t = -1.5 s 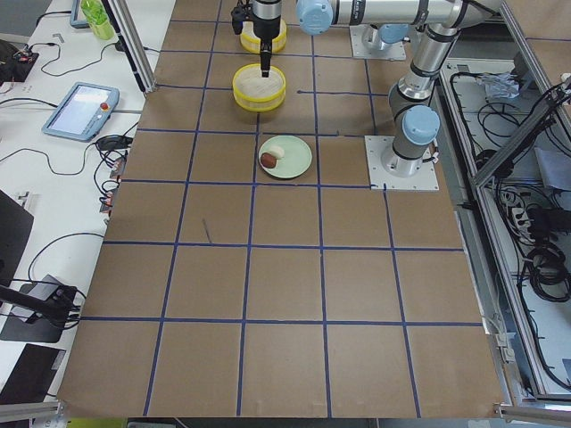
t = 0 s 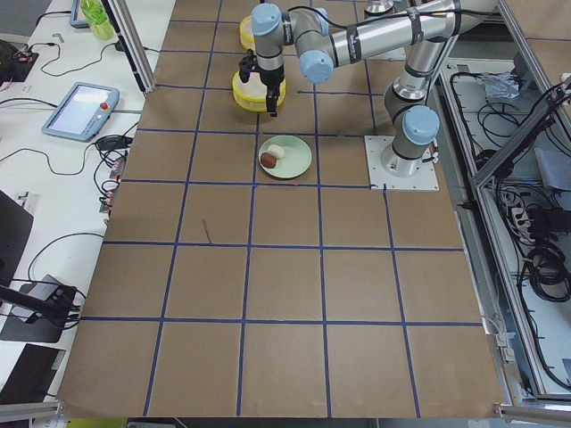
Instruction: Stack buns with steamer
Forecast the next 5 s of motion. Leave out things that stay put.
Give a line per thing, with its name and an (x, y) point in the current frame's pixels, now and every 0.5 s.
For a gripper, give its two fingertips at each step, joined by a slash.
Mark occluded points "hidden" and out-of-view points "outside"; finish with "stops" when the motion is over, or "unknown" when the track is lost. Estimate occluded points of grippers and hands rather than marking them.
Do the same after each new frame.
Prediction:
white bun: (277, 152) (277, 152) (277, 152) (272, 144) (266, 134) (260, 124) (260, 105) (260, 91) hidden hidden hidden
yellow steamer tier: (263, 34) (263, 34) (263, 34) (263, 24) (264, 11) (264, 0) (261, 2) (259, 8) (257, 29) (256, 50) (255, 67)
right gripper: (273, 117)/(272, 111) (285, 140)/(281, 135) (281, 151)/(277, 146) (274, 144)/(272, 140) (266, 134)/(266, 129) (260, 122)/(260, 118) (260, 98)/(260, 94) (259, 86)/(260, 81) (258, 116)/(260, 110) (257, 146)/(260, 140) (256, 168)/(260, 161)
left gripper: outside (261, 21)/(261, 15) (262, 20)/(262, 16) outside outside outside outside outside outside outside (255, 51)/(255, 46)

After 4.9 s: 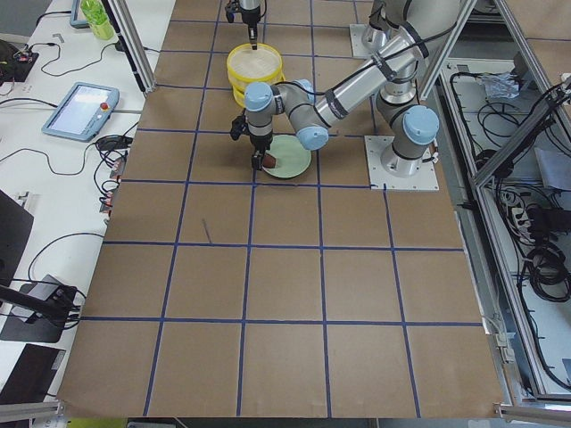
brown bun: (268, 160) (266, 159) (265, 157) (259, 129) (252, 76) (245, 70) stops
right gripper: (256, 169)/(260, 162) (256, 165)/(260, 158) (257, 160)/(260, 154) (252, 129)/(255, 124) (250, 74)/(252, 69) (252, 63)/(253, 58) (248, 68)/(249, 62) (249, 77)/(251, 70) (261, 76)/(262, 70) (272, 76)/(273, 70) (278, 76)/(278, 70)

